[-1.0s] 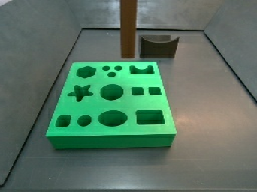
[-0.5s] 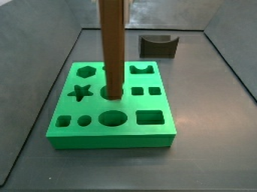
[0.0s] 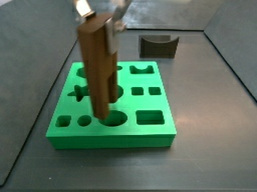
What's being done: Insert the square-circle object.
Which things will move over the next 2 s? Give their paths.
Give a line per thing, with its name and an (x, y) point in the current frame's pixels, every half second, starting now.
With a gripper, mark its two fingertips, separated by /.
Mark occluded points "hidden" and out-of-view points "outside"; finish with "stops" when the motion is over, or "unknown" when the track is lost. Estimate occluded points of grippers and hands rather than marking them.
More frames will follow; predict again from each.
brown square-circle peg: (99, 62) (75, 73) (61, 75) (64, 78) (55, 78)
robot gripper: (113, 52)/(92, 45) (87, 67)/(72, 56) (67, 72)/(61, 59) (64, 76)/(62, 63) (51, 78)/(53, 66)

